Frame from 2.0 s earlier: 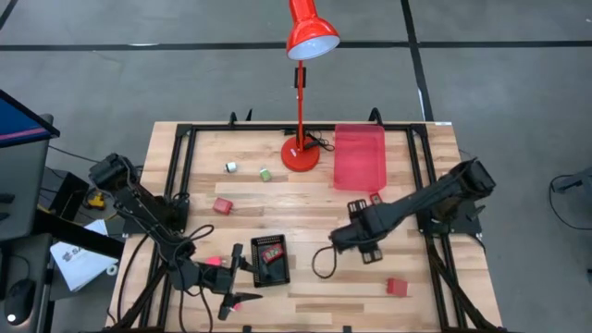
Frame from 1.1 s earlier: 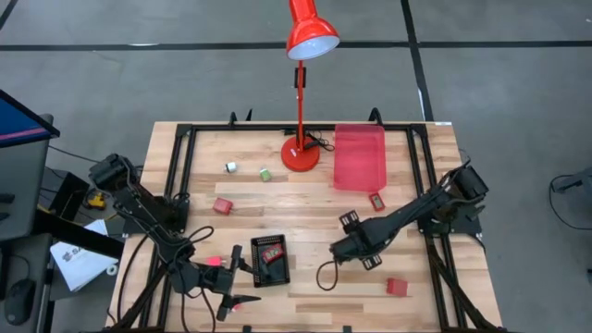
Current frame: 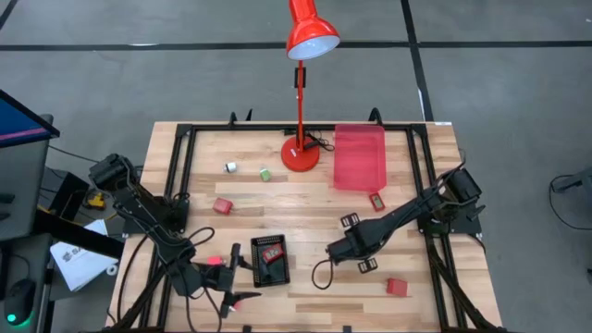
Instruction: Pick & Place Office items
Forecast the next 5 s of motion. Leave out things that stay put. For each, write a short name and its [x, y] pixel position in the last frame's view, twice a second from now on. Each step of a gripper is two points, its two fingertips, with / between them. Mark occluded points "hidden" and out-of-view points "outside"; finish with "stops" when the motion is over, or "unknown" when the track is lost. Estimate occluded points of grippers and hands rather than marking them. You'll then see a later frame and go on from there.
small blue item: hidden hidden hidden [271, 263] [270, 259] [269, 254] [267, 253] stops
robot's left gripper: [265, 273]/[262, 293] [264, 251]/[265, 269] [271, 263]/[271, 284] [271, 253]/[276, 275] [261, 245]/[271, 266] [261, 244]/[268, 268] [262, 243]/[269, 267] [263, 241]/[270, 265] [264, 244]/[269, 260] [266, 248]/[270, 260] [267, 250]/[270, 262]
robot's right gripper: [356, 246]/[353, 239] [327, 271]/[324, 262] [300, 273]/[297, 264] [278, 268]/[274, 258] [276, 257]/[273, 247] [276, 257]/[273, 247] [270, 252]/[267, 242] [268, 256]/[265, 247] stops

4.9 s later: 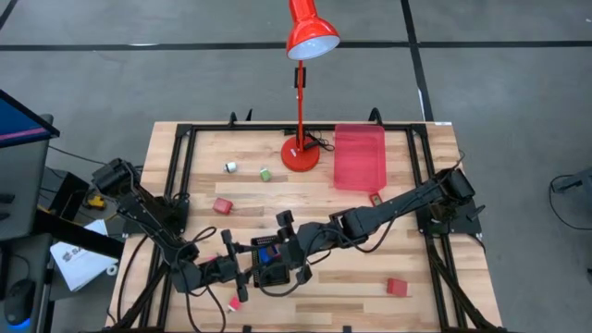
robot's left gripper: [266, 249]/[270, 261] [264, 247]/[268, 258] [256, 244]/[260, 255] [253, 248]/[256, 259] [269, 247]/[270, 257] [263, 250]/[263, 260] [264, 240]/[265, 249] [264, 238]/[265, 254] [289, 262]/[283, 284] [274, 261]/[267, 287] [271, 267]/[265, 293]
robot's right gripper: [269, 257]/[265, 245] [274, 252]/[270, 236] [292, 255]/[289, 240] [322, 279]/[319, 266] [334, 311]/[333, 302] [336, 321]/[335, 311] [337, 321]/[335, 311] [338, 321]/[337, 311] [358, 246]/[363, 239] [377, 193]/[384, 189] [376, 198]/[382, 195]

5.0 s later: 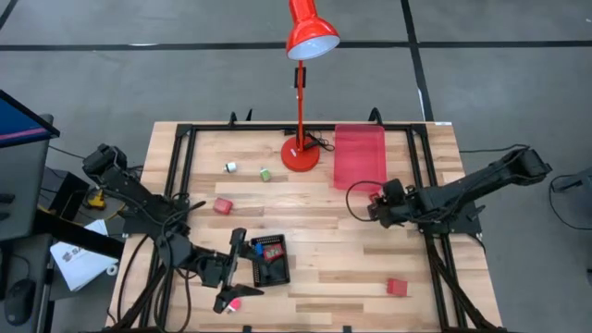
flat red rectangular item with grey label: [376, 201] [375, 201] [373, 201] [371, 201] [369, 202] [361, 210] [335, 241] [289, 251] [280, 251] [274, 252] [275, 259]
robot's left gripper: [271, 267]/[265, 293] [271, 267]/[265, 293] [271, 268]/[264, 294] [271, 268]/[264, 294] [271, 268]/[264, 294] [271, 268]/[264, 294] [266, 250]/[267, 275] [265, 233]/[269, 257] [257, 235]/[261, 258] stops
robot's right gripper: [376, 198]/[382, 195] [371, 204]/[385, 197] [369, 205]/[382, 197] [361, 214]/[374, 206] [362, 208]/[375, 200] [364, 210]/[366, 208] [341, 246]/[342, 243] [291, 255]/[292, 251] [281, 255]/[282, 251] stops

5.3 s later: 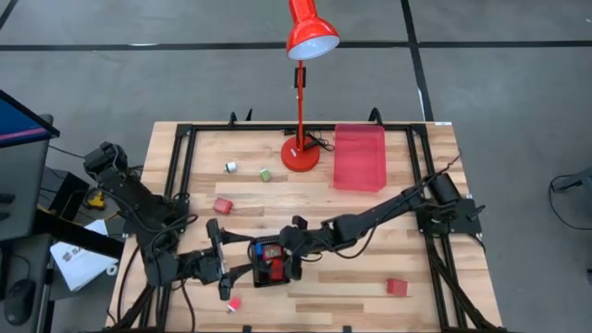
red charger block: [397, 287] [397, 287] hidden hidden hidden [397, 287] [397, 287] [397, 287] [384, 277] [363, 262] hidden
robot's left gripper: [255, 238]/[259, 262] [251, 236]/[256, 260] [247, 232]/[254, 255] [247, 233]/[254, 255] [252, 244]/[255, 268] [252, 249]/[254, 273] stops
robot's right gripper: [275, 257]/[277, 245] [281, 251]/[283, 239] [323, 250]/[327, 239] [375, 273]/[382, 262] [389, 286]/[399, 273] [410, 289]/[422, 276] [392, 291]/[402, 278] [399, 297]/[407, 284] [392, 294]/[395, 289] [343, 213]/[347, 209] [353, 148]/[359, 148]

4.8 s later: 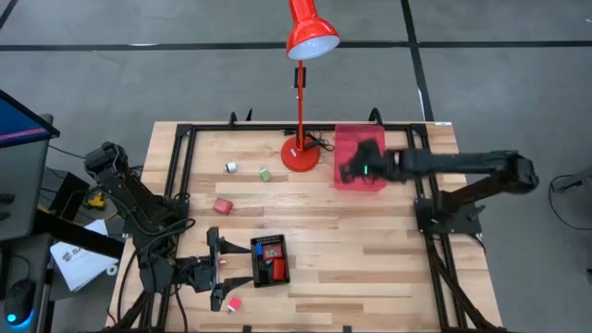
robot's left gripper: [253, 252]/[254, 277] [253, 251]/[254, 276] [249, 240]/[254, 263] [248, 248]/[250, 269] [267, 290]/[260, 316] [237, 266]/[244, 283] [229, 289]/[239, 308] [229, 293]/[238, 308] [236, 298]/[236, 299] [243, 269]/[249, 281] [253, 252]/[257, 267]
robot's right gripper: [350, 163]/[355, 161] [354, 151]/[360, 151] [350, 140]/[367, 136] [343, 163]/[354, 153] [343, 191]/[352, 177] [341, 202]/[349, 186] [342, 207]/[350, 190] [345, 211]/[352, 193] [346, 214]/[353, 196] stops

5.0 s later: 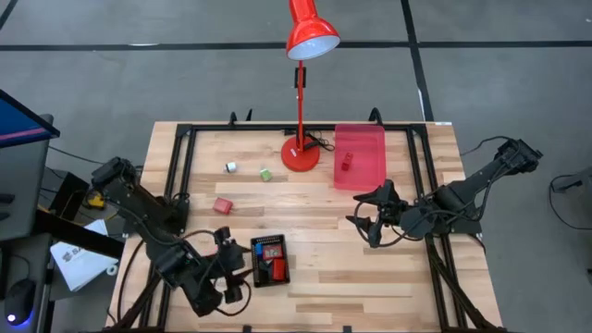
robot's left gripper: [253, 252]/[257, 267] [252, 244]/[255, 260] [243, 218]/[249, 232] [225, 235]/[230, 251] [216, 241]/[220, 258] [222, 248]/[226, 265] [210, 241]/[214, 258] [211, 248]/[216, 268] [213, 249]/[216, 269] [215, 255]/[217, 265] [228, 257]/[229, 266]
robot's right gripper: [346, 216]/[353, 198] [346, 215]/[353, 197] [346, 217]/[353, 198] [346, 217]/[353, 199] [346, 219]/[353, 201] [347, 221]/[353, 203] [346, 222]/[352, 204] [341, 230]/[347, 211] [343, 236]/[348, 217] stops

